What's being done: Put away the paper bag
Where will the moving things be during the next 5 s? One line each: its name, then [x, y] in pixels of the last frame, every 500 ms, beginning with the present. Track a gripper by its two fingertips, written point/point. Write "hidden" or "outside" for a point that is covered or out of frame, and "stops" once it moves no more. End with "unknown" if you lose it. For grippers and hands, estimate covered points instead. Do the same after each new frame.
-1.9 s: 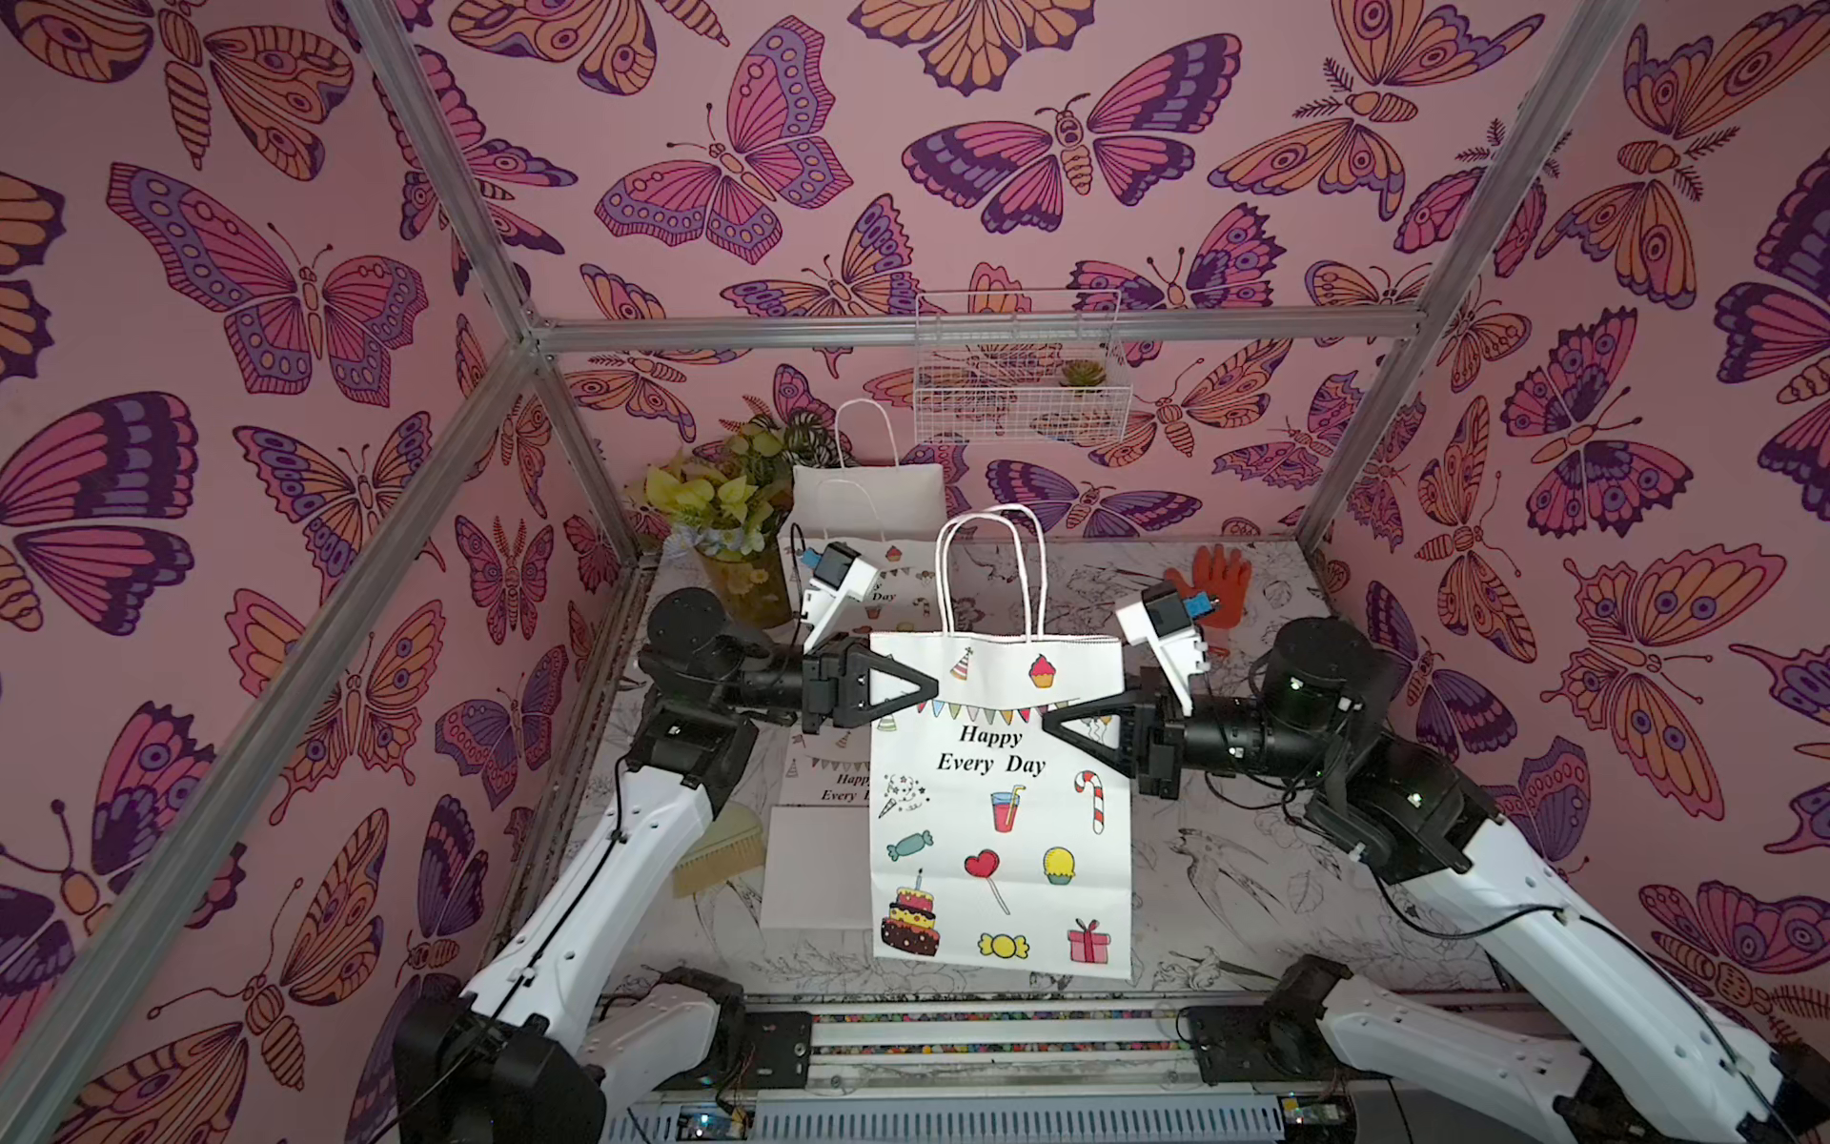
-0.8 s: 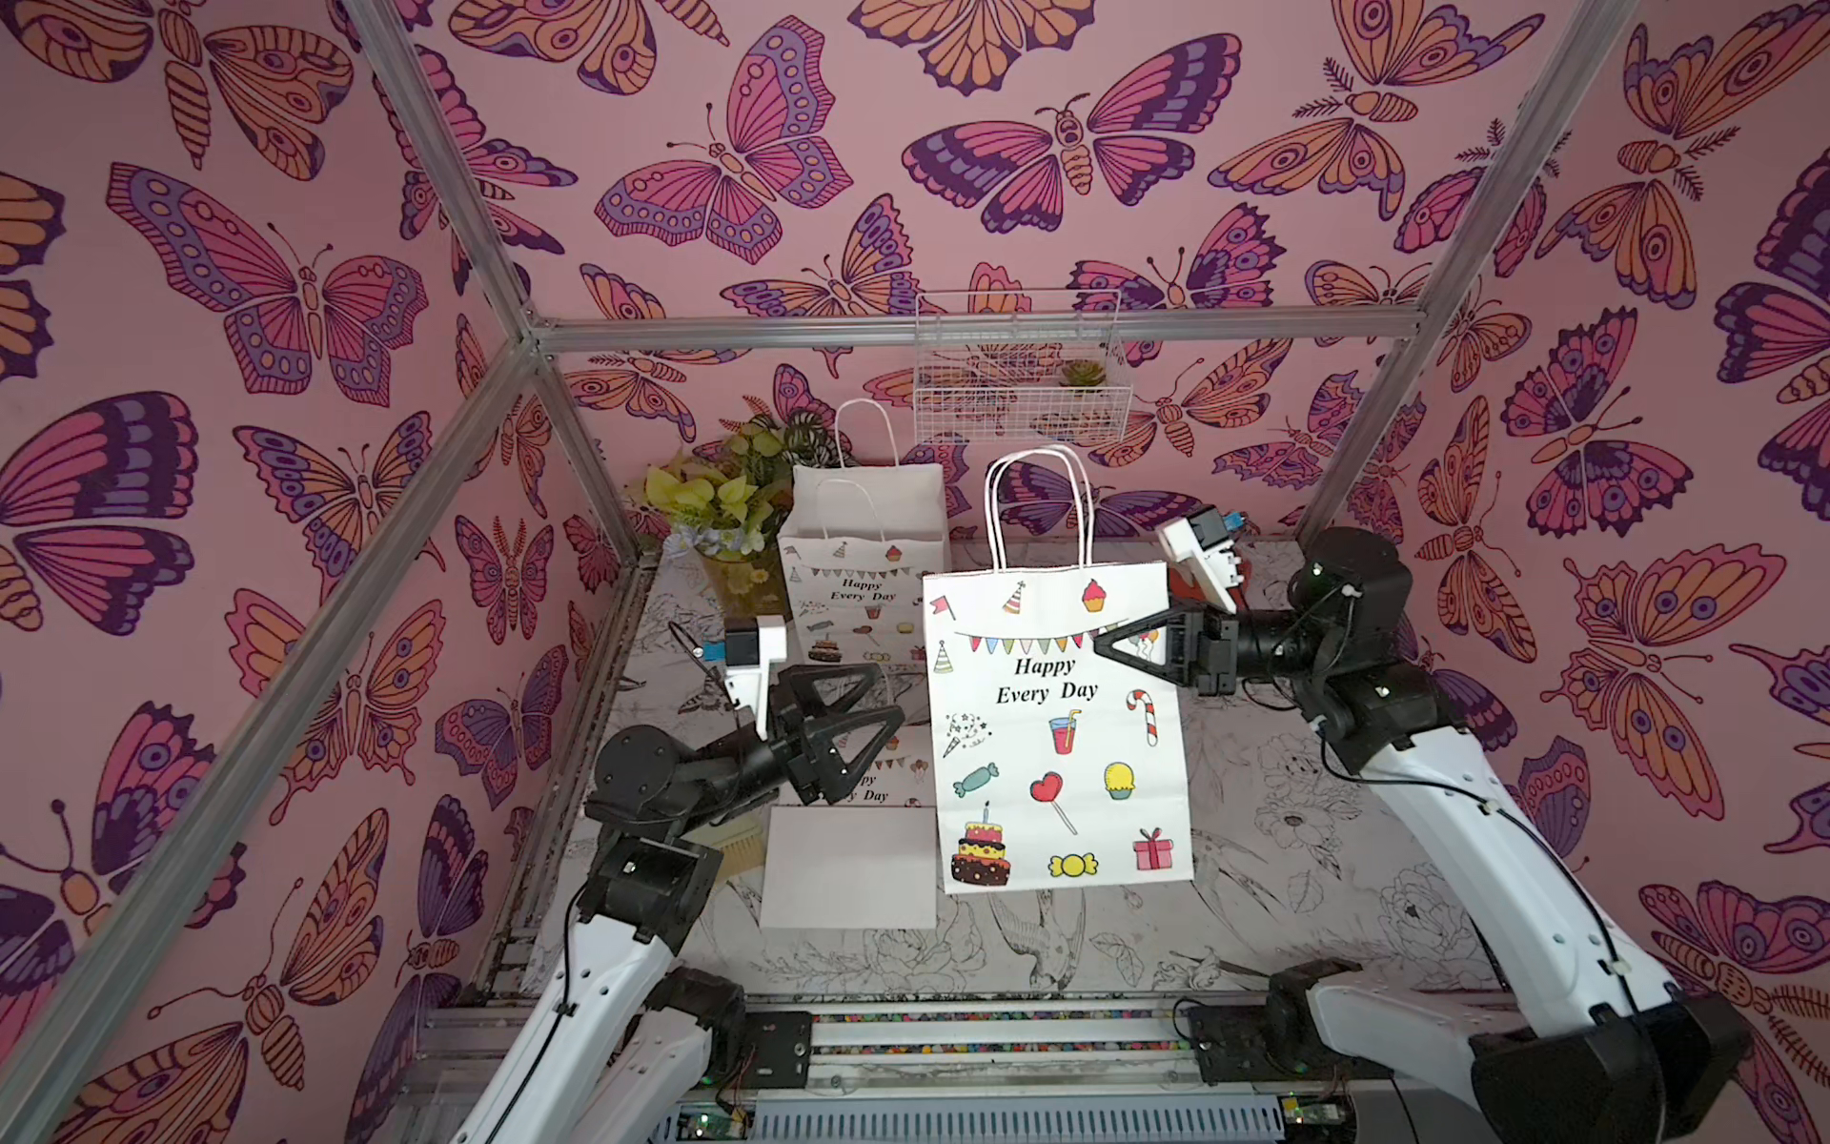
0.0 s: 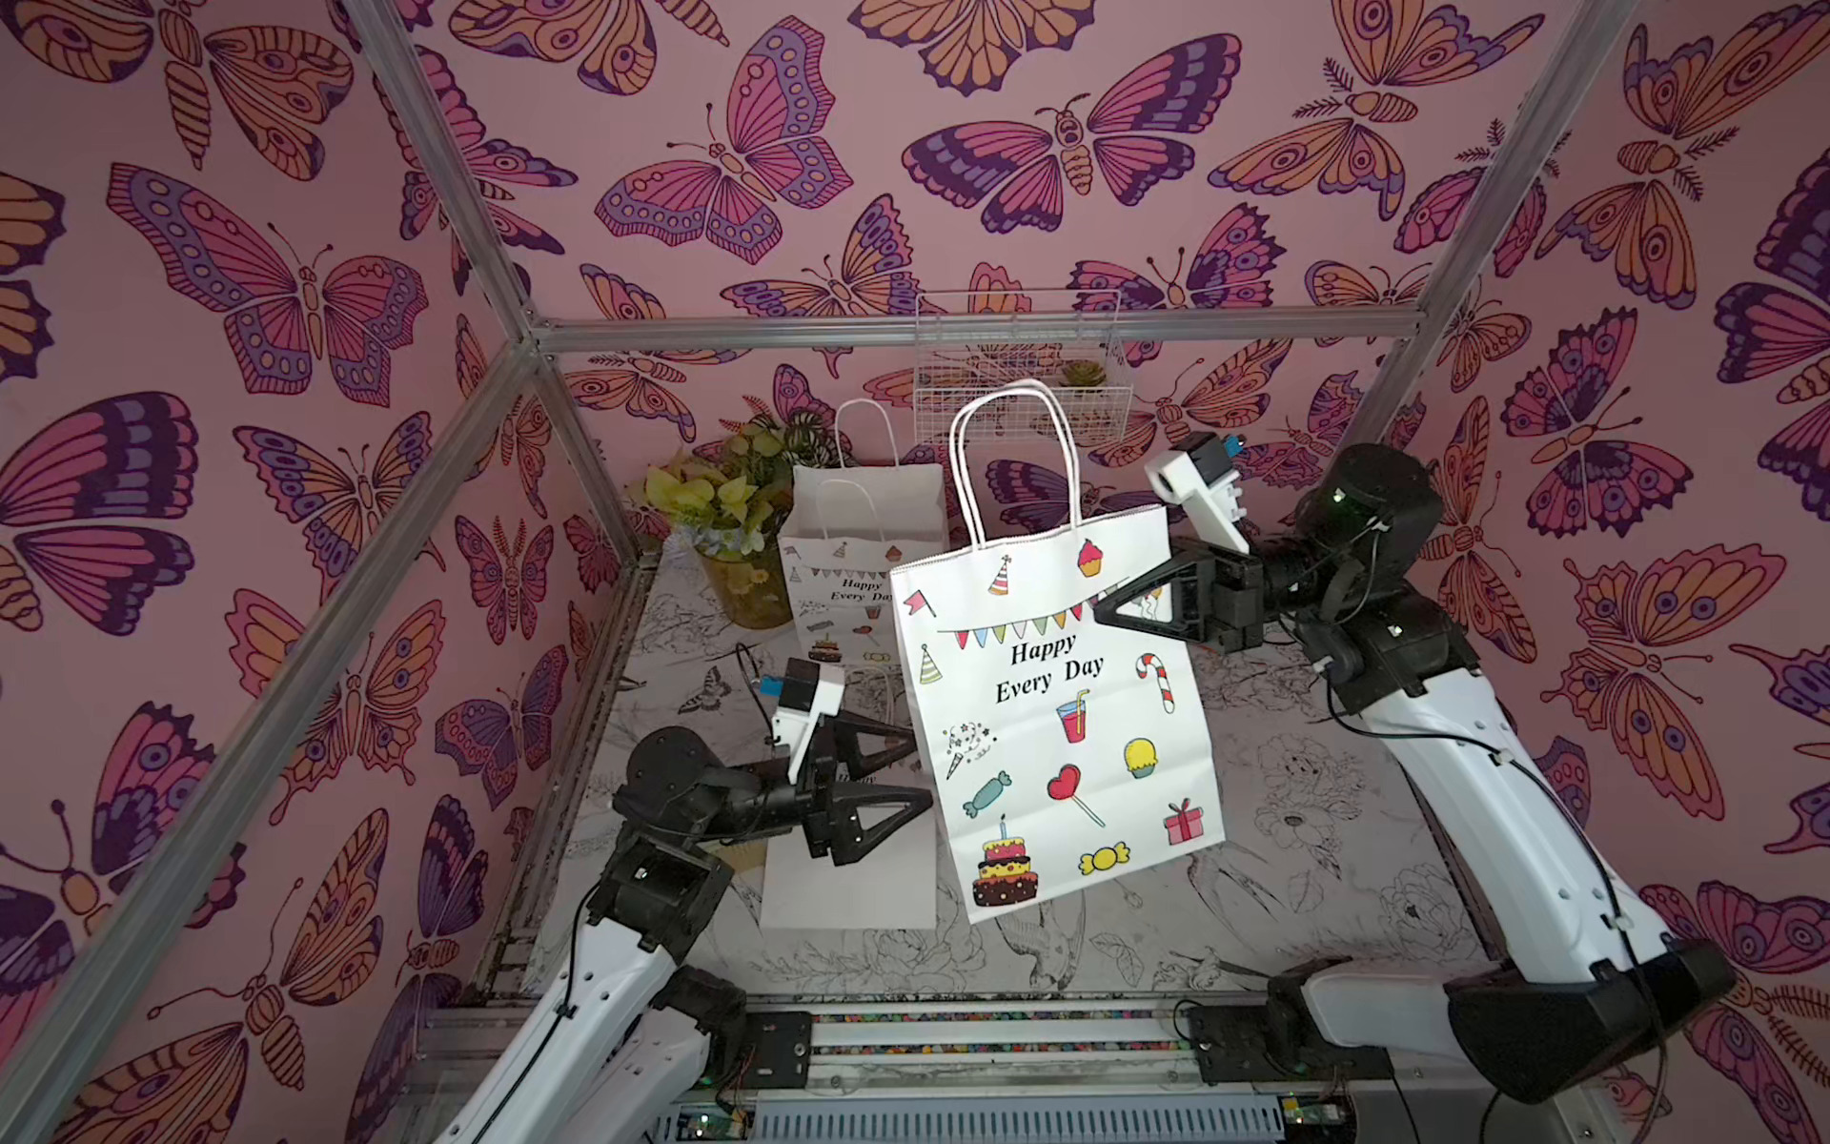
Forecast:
white printed paper gift bag: [1058, 706] [1044, 701] [1040, 714] [1059, 728] [1076, 721] [1078, 739] [1064, 772] [1048, 783] stops
robot's left gripper: [922, 741]/[929, 796] [958, 770]/[960, 785] [954, 750]/[961, 795] [955, 765]/[959, 802] [950, 803]/[951, 808] [944, 776]/[950, 828] [913, 705]/[928, 786] [919, 706]/[931, 766] [942, 726]/[944, 735] [959, 734]/[963, 760] [971, 757]/[971, 758]
robot's right gripper: [1097, 612]/[1095, 611] [1071, 604]/[1070, 603] [1073, 622]/[1072, 622] [1107, 630]/[1105, 629] [1128, 627]/[1127, 625] [1131, 629]/[1130, 627] [1104, 684]/[1103, 683] [1074, 708]/[1074, 707] [1093, 692]/[1093, 690] stops

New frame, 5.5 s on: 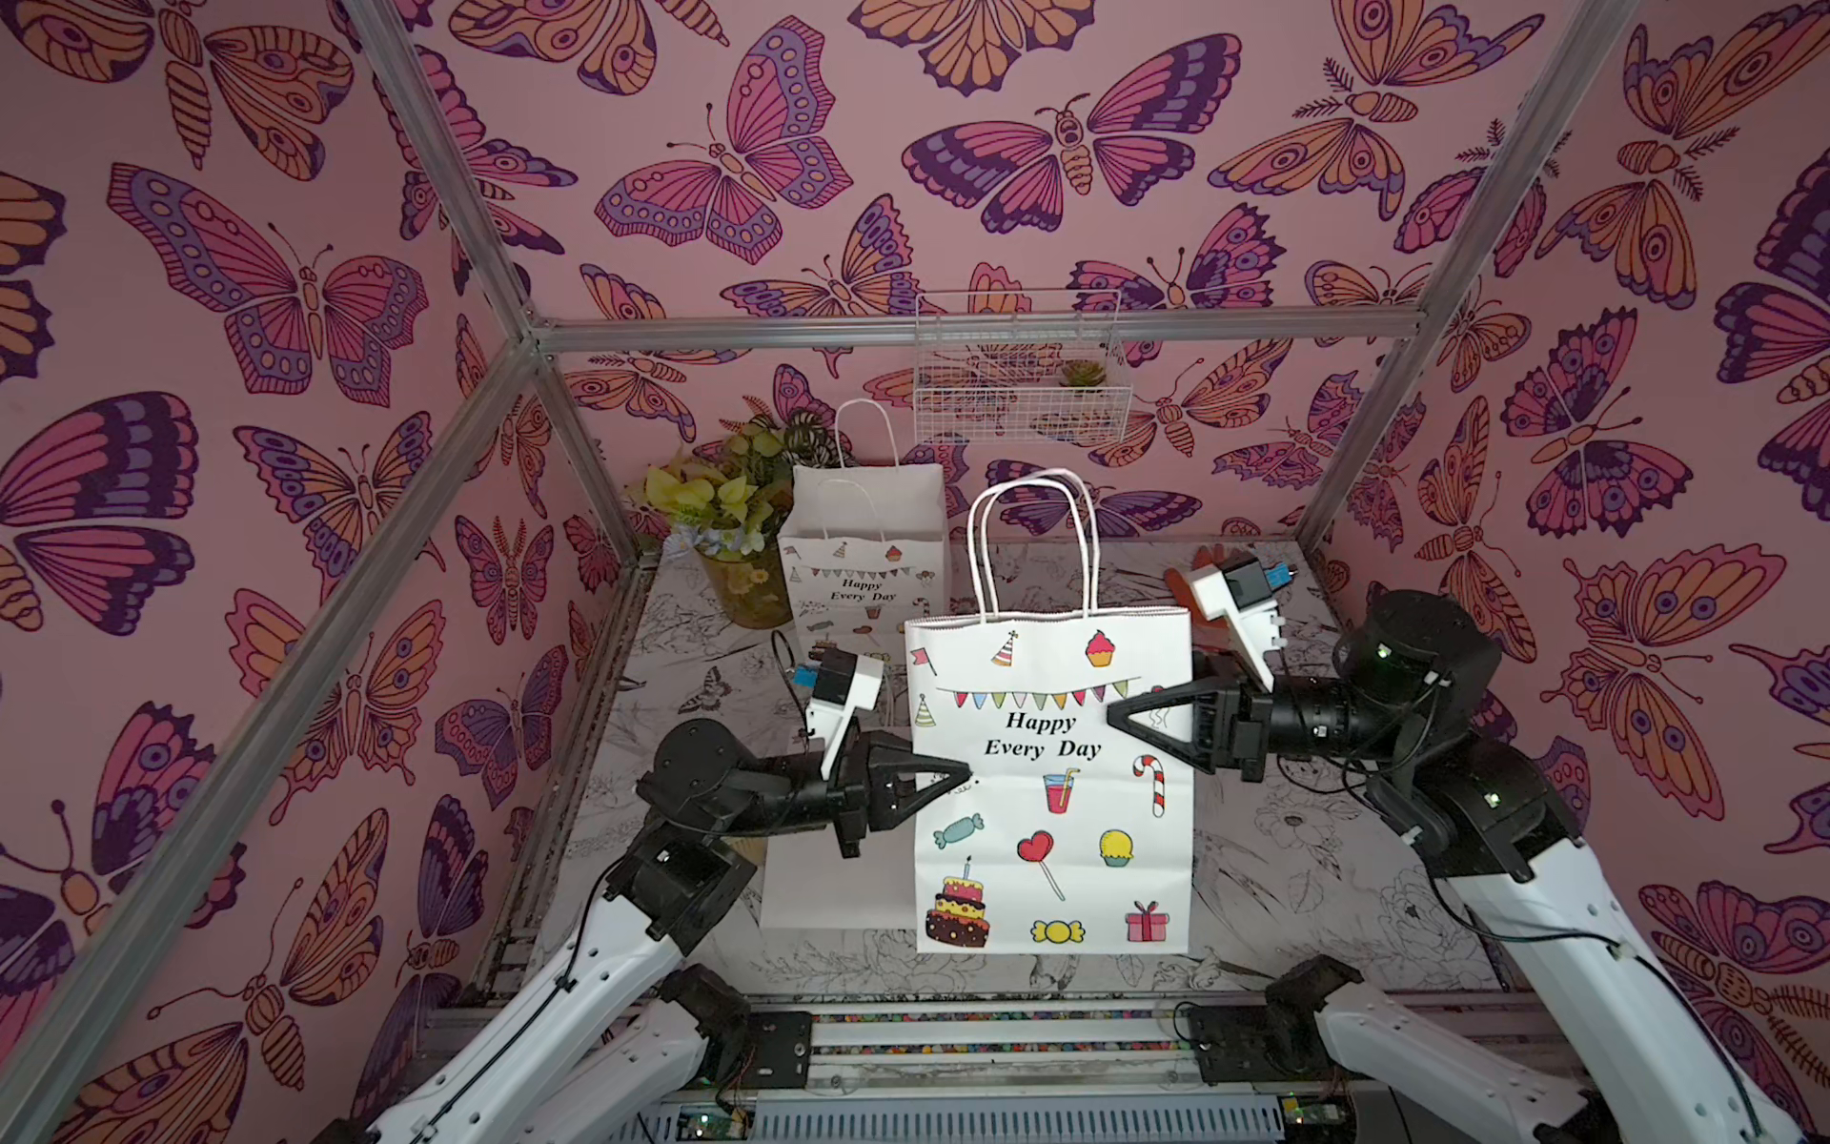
white printed paper gift bag: [1049, 775] [1042, 785] [1032, 791] [1006, 770] [1011, 776] [1033, 801] stops
robot's left gripper: [966, 768]/[967, 770] [967, 779]/[967, 780] [961, 767]/[963, 781] [932, 727]/[948, 781] [935, 719]/[948, 776] [956, 741]/[956, 778] [949, 768]/[949, 769] [948, 770]/[948, 772] [931, 743]/[934, 770] [927, 742]/[927, 744] [919, 726]/[919, 728]
robot's right gripper: [1110, 713]/[1106, 694] [1108, 775]/[1102, 754] [1093, 757]/[1093, 755] [1044, 726]/[1044, 724] [1068, 760]/[1067, 758] [1079, 757]/[1078, 755] [1083, 748]/[1075, 732] [1106, 696]/[1105, 693] [1102, 693]/[1102, 691] [1100, 716]/[1098, 707] [1094, 770]/[1083, 742]

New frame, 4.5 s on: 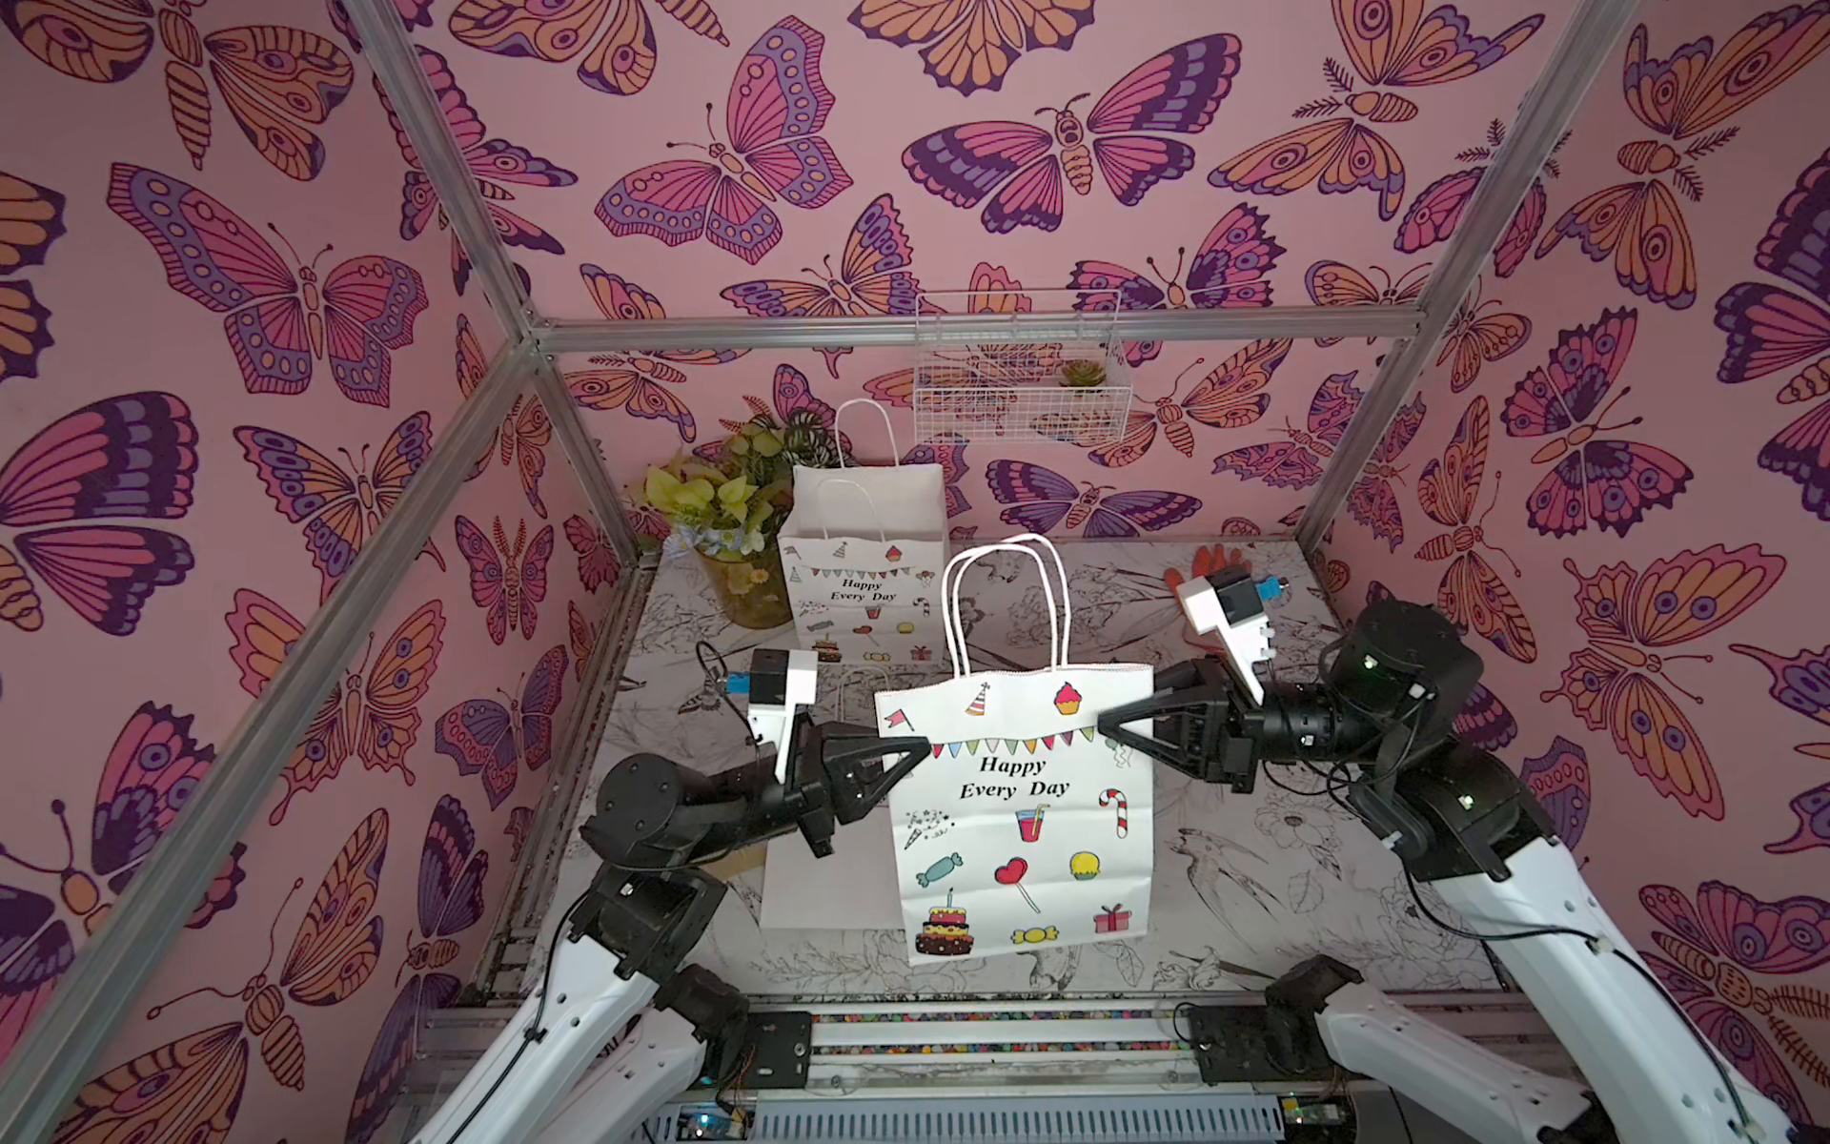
white printed paper gift bag: [1021, 801] [1023, 797] [1024, 793] [1025, 780] [1026, 770] [1026, 777] [1032, 783] [1037, 767] [1033, 764] stops
robot's left gripper: [926, 741]/[926, 743] [919, 725]/[919, 727] [915, 737]/[916, 739] [931, 741]/[934, 786] [938, 771]/[938, 773] [938, 773]/[938, 775] [940, 777]/[941, 781] [944, 772]/[942, 810] [944, 795]/[944, 797] stops
robot's right gripper: [1101, 723]/[1097, 707] [1093, 770]/[1082, 745] [1084, 767]/[1084, 765] [1094, 738]/[1094, 737] [1095, 728]/[1094, 726] [1111, 790]/[1101, 762] [1107, 784]/[1107, 783] [1114, 770]/[1114, 768] [1110, 766]/[1109, 765] [1119, 794]/[1110, 761] [1110, 789]/[1110, 788]

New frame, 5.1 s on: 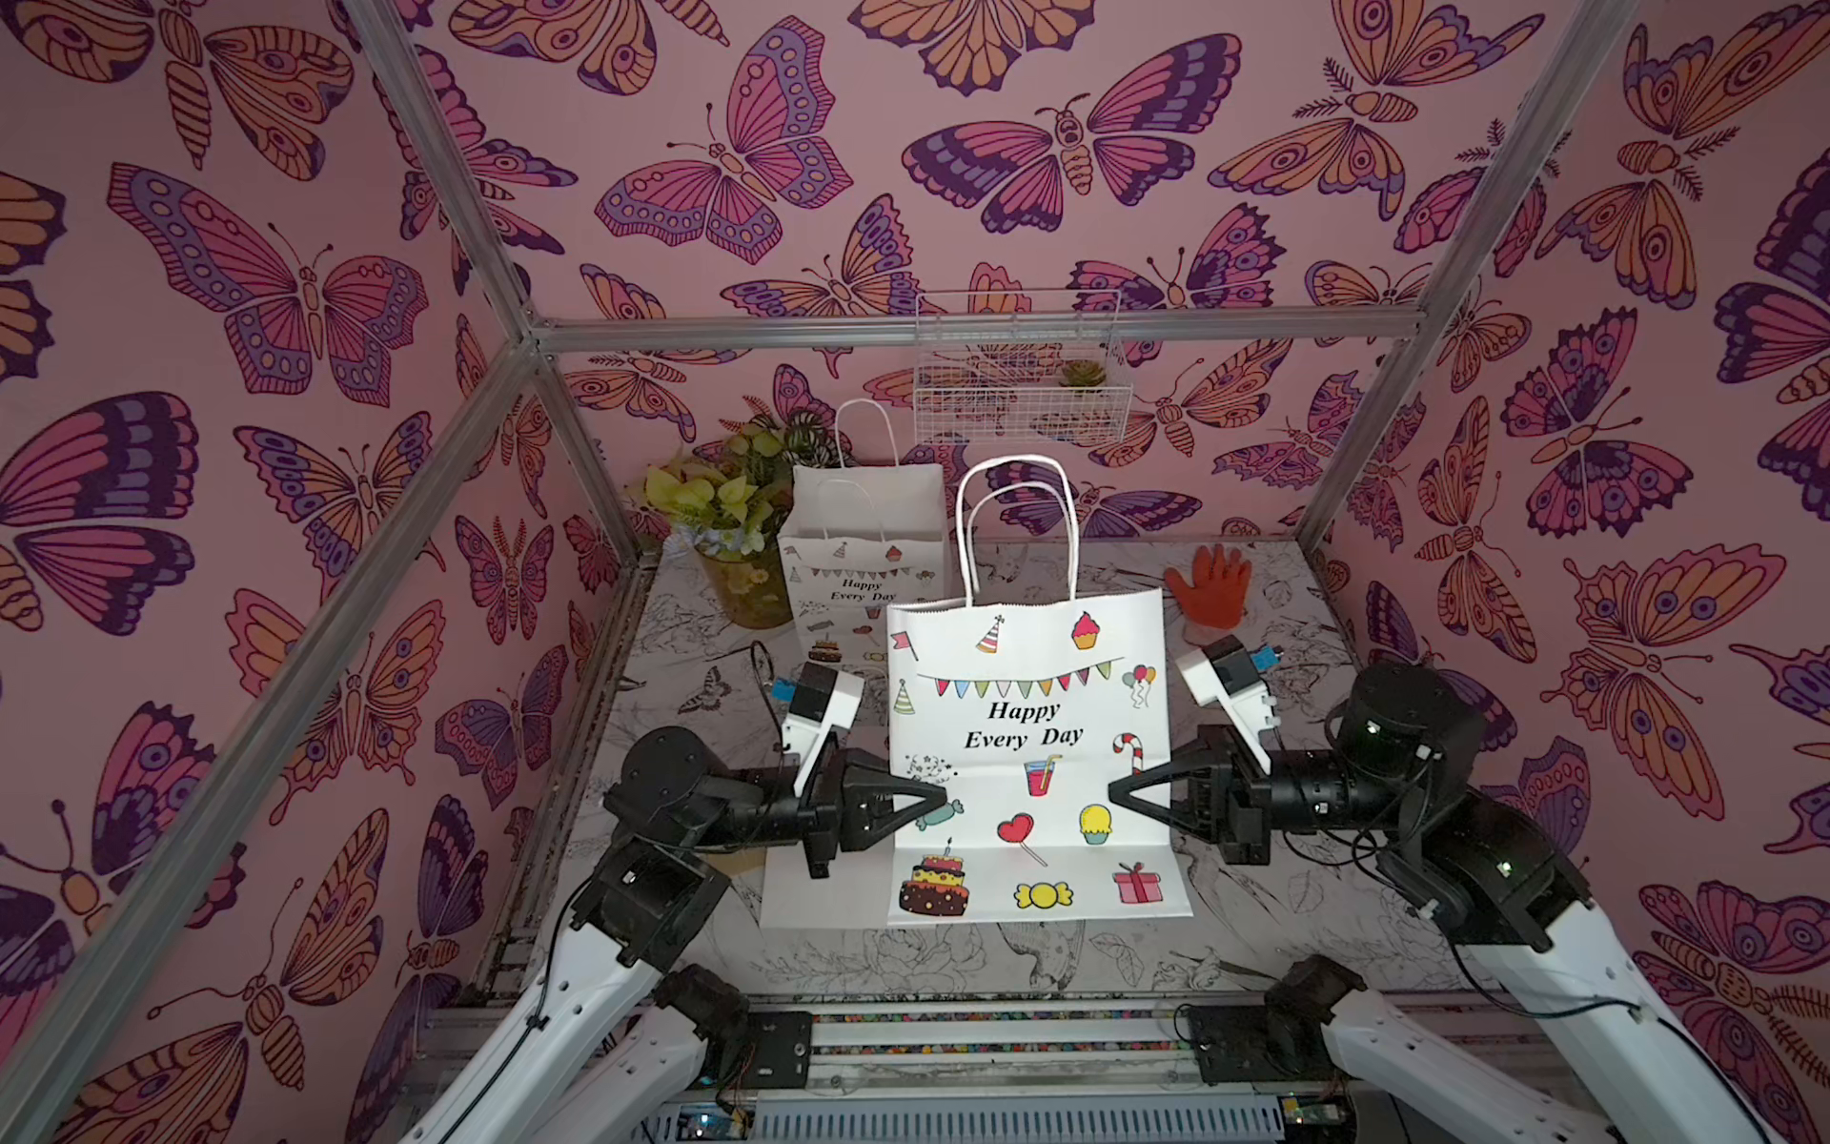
white printed paper gift bag: [1035, 749] [1035, 732] [1035, 718] [1039, 733] [1031, 751] [1032, 778] [1039, 797] [1043, 803] stops
robot's left gripper: [943, 792]/[943, 794] [946, 778]/[944, 815] [946, 797]/[946, 799] [948, 793]/[947, 807] [939, 750]/[943, 776] [933, 741]/[933, 743] [926, 737]/[927, 744] [928, 743]/[928, 744] [921, 741]/[925, 753] [922, 744]/[922, 746] [931, 751]/[933, 759]
robot's right gripper: [1110, 790]/[1110, 789] [1114, 785]/[1113, 783] [1115, 776]/[1115, 774] [1101, 719]/[1100, 718] [1094, 750]/[1094, 748] [1096, 780]/[1096, 778] [1098, 795]/[1098, 793] [1102, 800]/[1101, 798] stops

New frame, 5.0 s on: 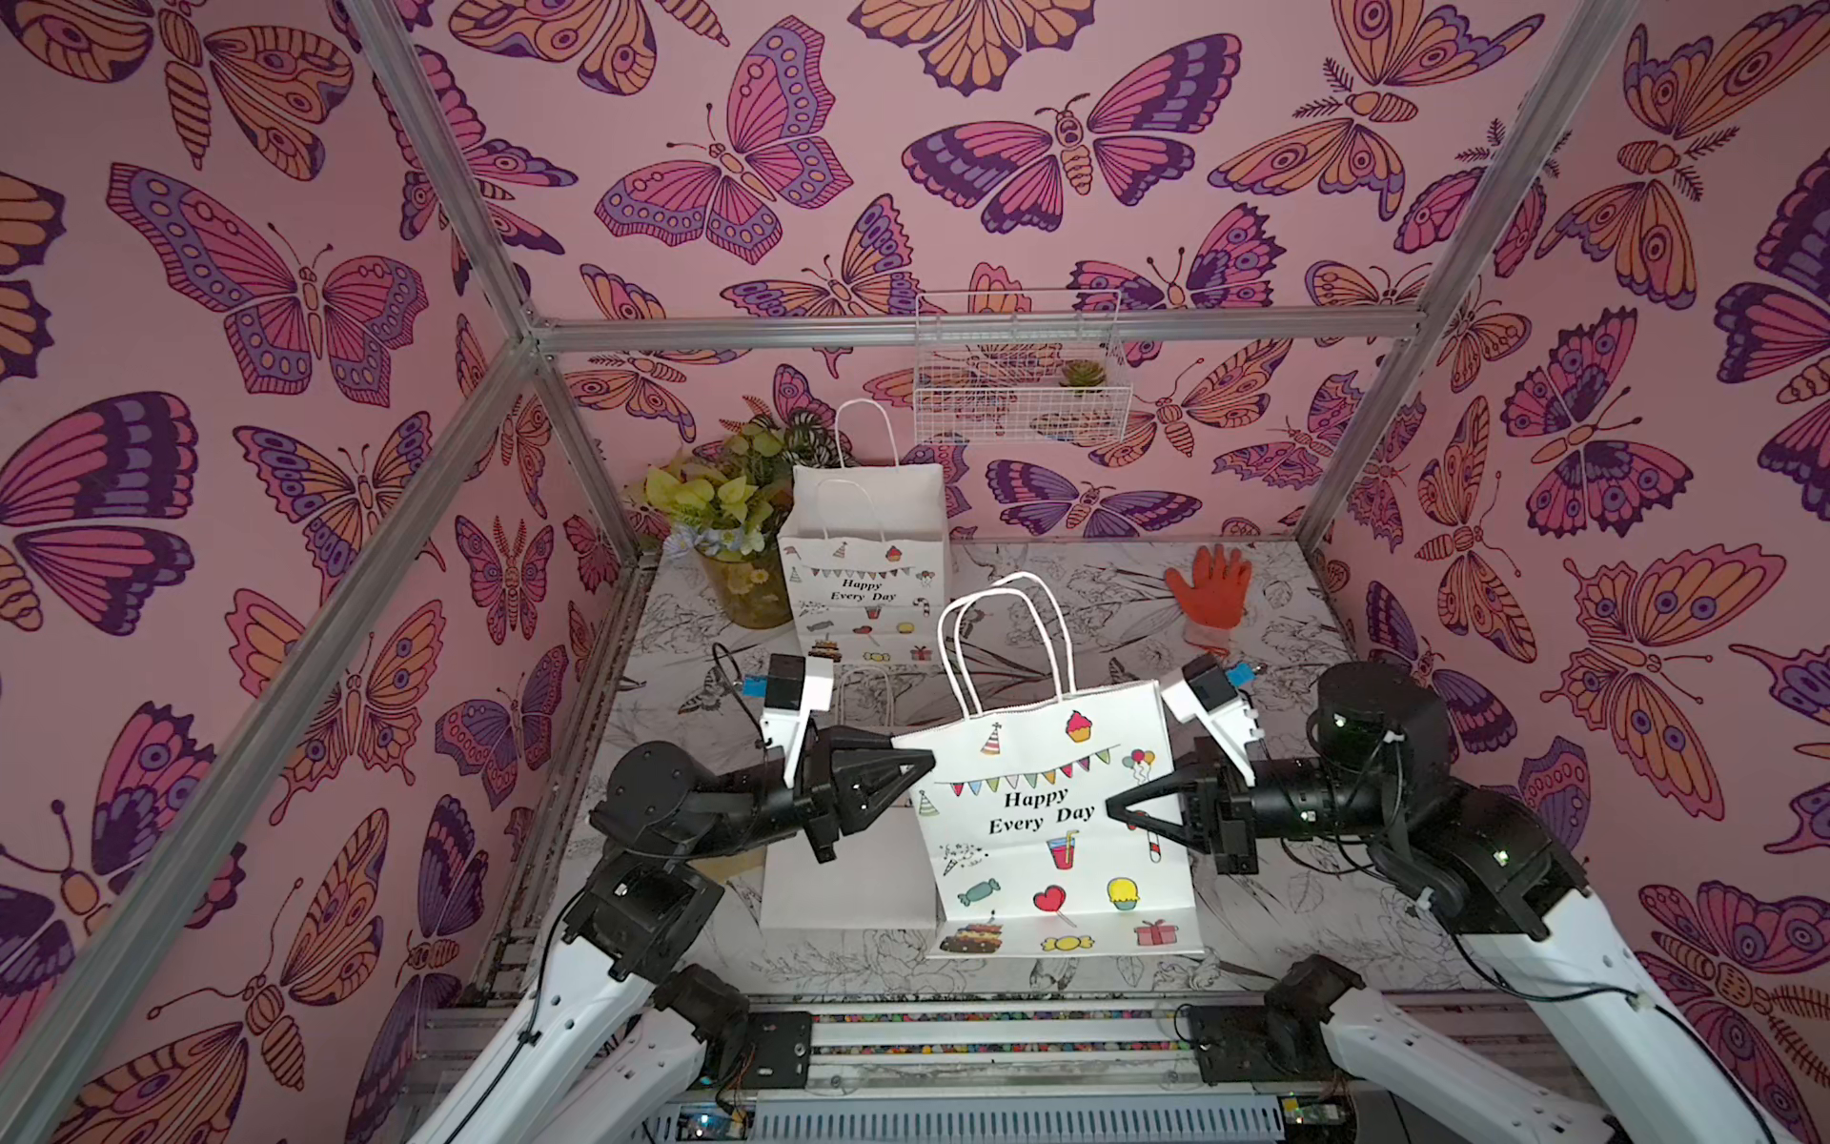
white printed paper gift bag: [1052, 812] [1047, 800] [1046, 784] [1050, 765] [1057, 742] [1064, 722] [1066, 717] [1069, 736] [1071, 734] [1066, 721] [1057, 710]
robot's left gripper: [931, 750]/[933, 759] [934, 753]/[937, 773] [939, 762]/[940, 772] [941, 766]/[942, 768] [944, 769]/[944, 772] [952, 759]/[952, 823] [971, 797]/[951, 889] [971, 804]/[970, 825] [970, 791]/[970, 793] [967, 774]/[968, 776] [963, 758]/[967, 776]
robot's right gripper: [1109, 806]/[1109, 804] [1107, 795]/[1107, 793] [1103, 771]/[1103, 770] [1111, 749]/[1111, 748] [1117, 742]/[1117, 740] [1131, 718]/[1131, 716] [1131, 714]/[1131, 713] [1135, 719]/[1135, 717] [1151, 748]/[1137, 720] [1146, 775]/[1134, 750] [1108, 745]/[1108, 744]

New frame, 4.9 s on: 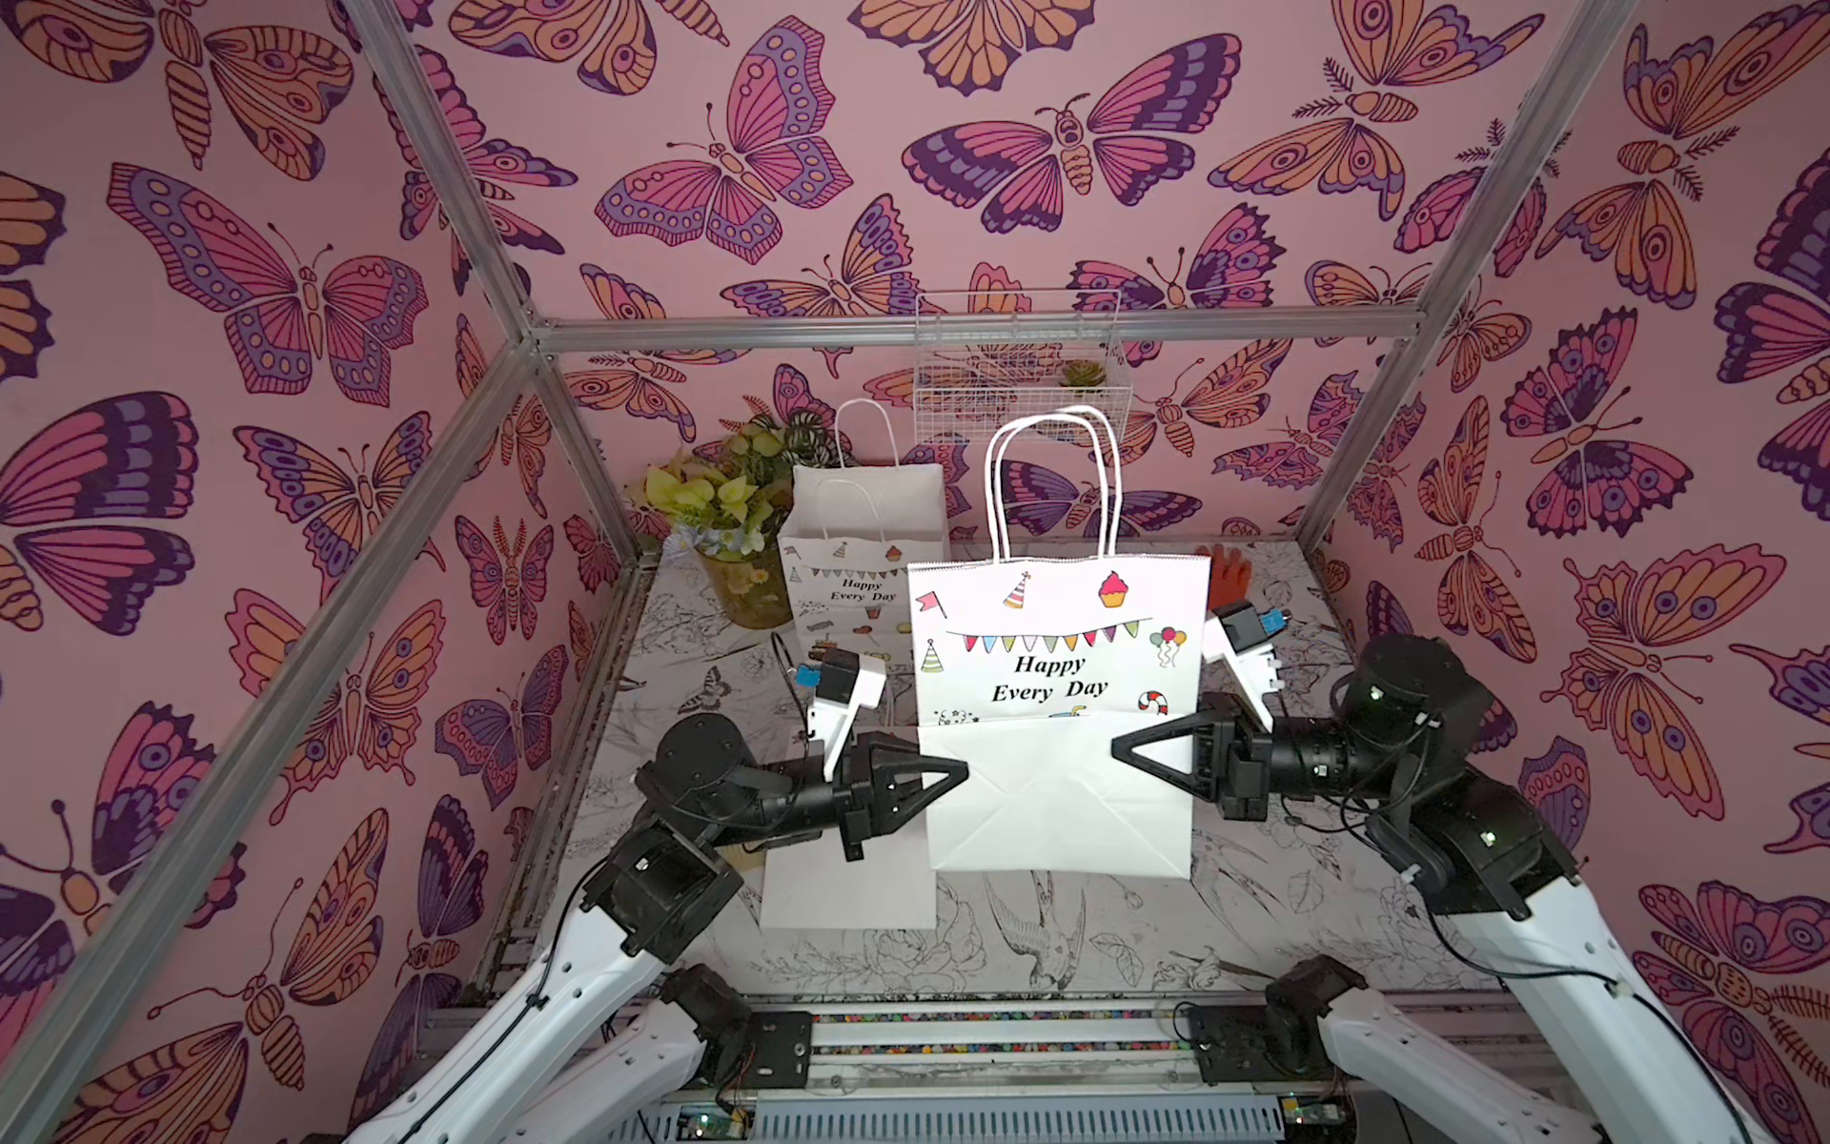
white printed paper gift bag: [1058, 706] [1054, 725] [1050, 743] [1047, 761] [1039, 772] stops
robot's right gripper: [1113, 747]/[1113, 746] [1110, 763]/[1110, 762] [1111, 796]/[1110, 794] [1100, 795]/[1099, 793] [1084, 774]/[1084, 773] [1076, 782]/[1074, 772] [1101, 702]/[1101, 701] [1114, 675]/[1114, 674] [1122, 713]/[1122, 712] [1105, 794]/[1097, 775] [1093, 790]/[1093, 789]

